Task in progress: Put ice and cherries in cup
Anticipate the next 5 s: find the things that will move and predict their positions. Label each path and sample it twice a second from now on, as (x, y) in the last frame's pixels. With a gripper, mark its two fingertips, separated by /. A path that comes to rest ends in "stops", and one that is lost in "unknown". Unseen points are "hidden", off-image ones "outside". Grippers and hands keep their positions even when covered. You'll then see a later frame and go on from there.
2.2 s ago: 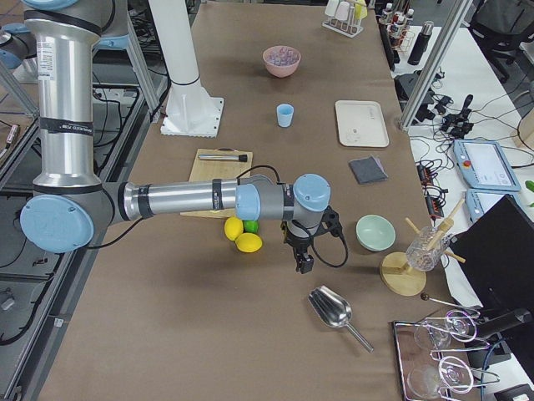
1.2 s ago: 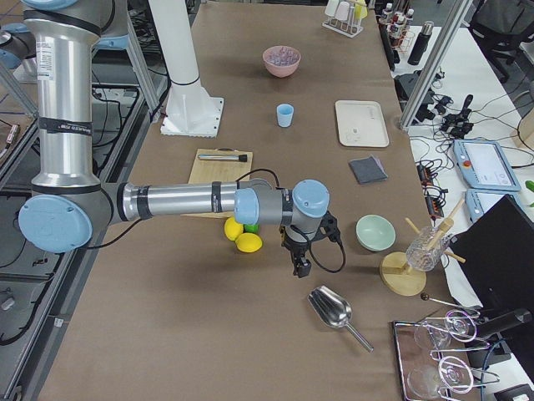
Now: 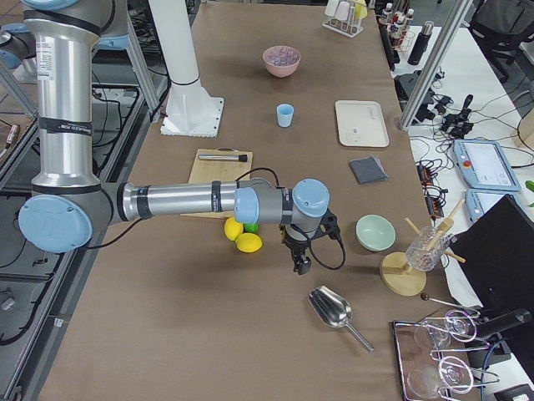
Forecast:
robot's left gripper: outside outside outside outside/(293, 0) (290, 11)/(296, 15) (287, 28)/(297, 33) (282, 41)/(293, 45) (281, 42)/(292, 46) (280, 46)/(292, 49) (280, 47)/(292, 50) (280, 50)/(289, 52)
robot's right gripper: (285, 243)/(296, 270) (282, 242)/(293, 268) (282, 240)/(292, 266) (280, 240)/(290, 267) (279, 241)/(289, 267) (278, 241)/(288, 268) stops

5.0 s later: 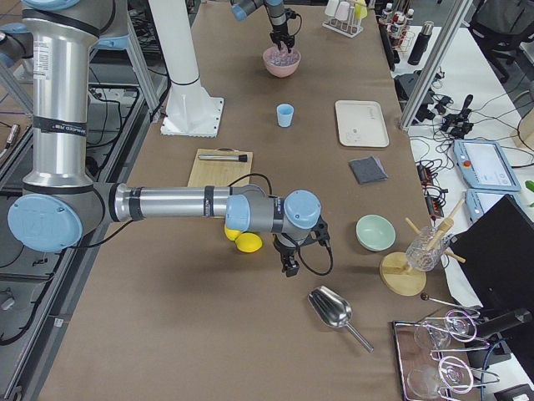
clear ice cube: (285, 53) (285, 50) (286, 57) (288, 65) (289, 74) (289, 89) (290, 101) hidden hidden hidden hidden
robot's left gripper: (280, 50)/(290, 52) (282, 50)/(288, 51) (284, 49)/(288, 50) (289, 52)/(293, 53) (288, 75)/(292, 77) (290, 93)/(293, 95) (288, 102)/(291, 104) (282, 105)/(285, 107) (284, 94)/(291, 101) (284, 71)/(285, 77) (278, 52)/(275, 60)
robot's right gripper: (276, 243)/(285, 270) (273, 244)/(282, 271) (272, 244)/(281, 271) (273, 243)/(282, 270) (275, 238)/(284, 264) (277, 219)/(287, 244) (277, 212)/(287, 237) (277, 211)/(287, 235) (280, 203)/(290, 226) (280, 193)/(290, 215) (281, 184)/(291, 206)

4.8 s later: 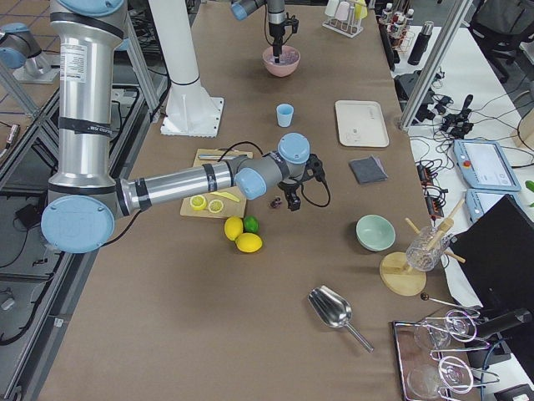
clear ice cube: (277, 60) (277, 60) (277, 60) (277, 60) (277, 60) (277, 60) (277, 59) (276, 58) (278, 65) (283, 78) (286, 93)
robot's left gripper: (280, 56)/(278, 64) (278, 50)/(273, 58) (277, 53)/(273, 60) (277, 56)/(275, 60) (279, 56)/(277, 61) (280, 57)/(277, 62) (279, 58)/(277, 62) (277, 59)/(276, 61) (279, 54)/(278, 56) (284, 70)/(284, 72) (285, 93)/(285, 95)

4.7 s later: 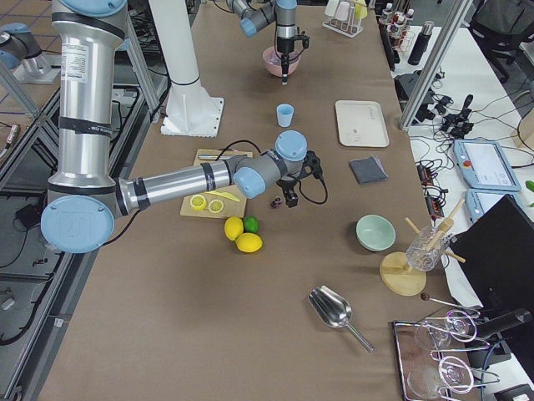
clear ice cube: (285, 83) (287, 100) hidden hidden hidden hidden hidden hidden hidden hidden hidden
robot's left gripper: (284, 80)/(285, 82) (286, 99)/(287, 102) (288, 99)/(289, 104) (286, 78)/(286, 83) (283, 62)/(283, 68) (280, 56)/(280, 63) (280, 54)/(281, 61) (281, 58)/(282, 63) stops

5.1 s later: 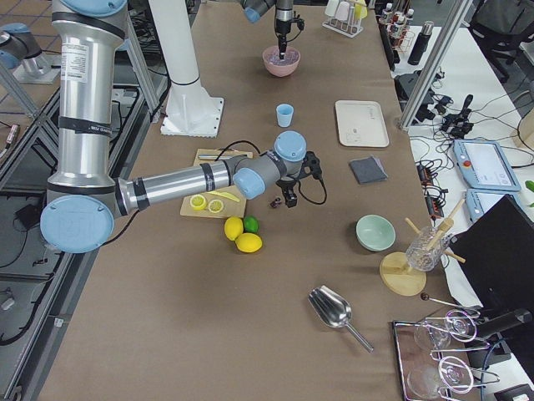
dark red cherries: (276, 203) (276, 203) (276, 203) (276, 203) (276, 203) (276, 203) (276, 203) (277, 198) (279, 190) (286, 166) (285, 140)
clear ice cube: (282, 58) (287, 72) (289, 86) (289, 100) (289, 104) (290, 107) hidden hidden hidden hidden hidden
robot's left gripper: (281, 57)/(281, 59) (288, 64)/(290, 65) (287, 88)/(289, 89) (288, 100)/(289, 102) (287, 106)/(289, 109) (285, 102)/(289, 108) (286, 95)/(290, 101) (289, 72)/(293, 77) (298, 44)/(300, 48) (299, 18)/(297, 23) (296, 12)/(293, 18)
robot's right gripper: (280, 180)/(288, 203) (284, 172)/(291, 194) (283, 171)/(289, 192) (279, 175)/(285, 195) (278, 175)/(284, 195) (276, 183)/(282, 200) (275, 191)/(279, 203) (276, 198)/(277, 200) (278, 194)/(278, 194) (289, 158)/(289, 158) (287, 114)/(287, 114)

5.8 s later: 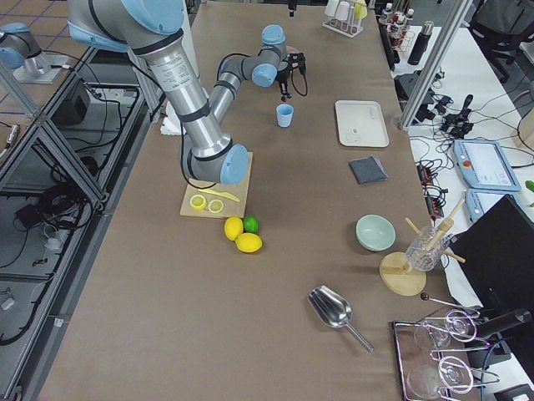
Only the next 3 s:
robot's left gripper: (294, 11)/(291, 17) (294, 11)/(291, 17) (297, 8)/(294, 14) outside/(294, 6) outside/(291, 3) stops
robot's right gripper: (285, 95)/(285, 96) (287, 94)/(288, 102) (293, 111)/(296, 128) (298, 160)/(306, 180) (293, 221)/(304, 245) (286, 252)/(297, 279) (285, 255)/(296, 282)

